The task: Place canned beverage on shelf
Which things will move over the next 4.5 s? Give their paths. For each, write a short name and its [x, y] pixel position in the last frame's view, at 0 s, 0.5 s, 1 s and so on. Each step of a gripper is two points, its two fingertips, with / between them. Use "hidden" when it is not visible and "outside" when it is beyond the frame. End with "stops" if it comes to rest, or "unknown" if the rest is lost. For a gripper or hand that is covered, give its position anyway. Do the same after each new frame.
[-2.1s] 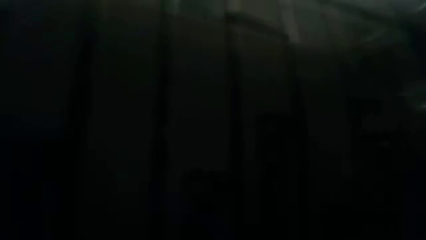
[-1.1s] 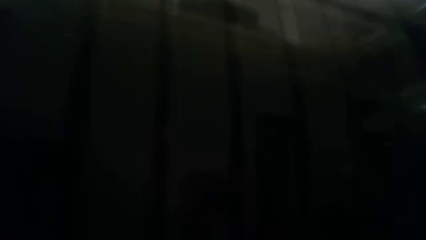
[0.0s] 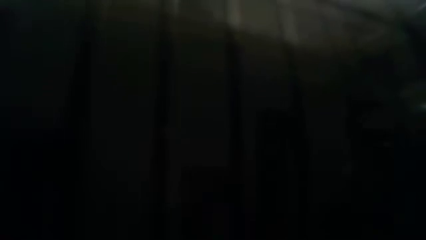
white beverage can: [213, 120] [213, 120] [213, 120] [213, 120] [213, 120] [213, 120] [211, 121] [208, 127] [182, 127] [146, 113]
right gripper: outside outside outside outside outside outside outside outside [296, 175]/[266, 137] [243, 153]/[224, 119]

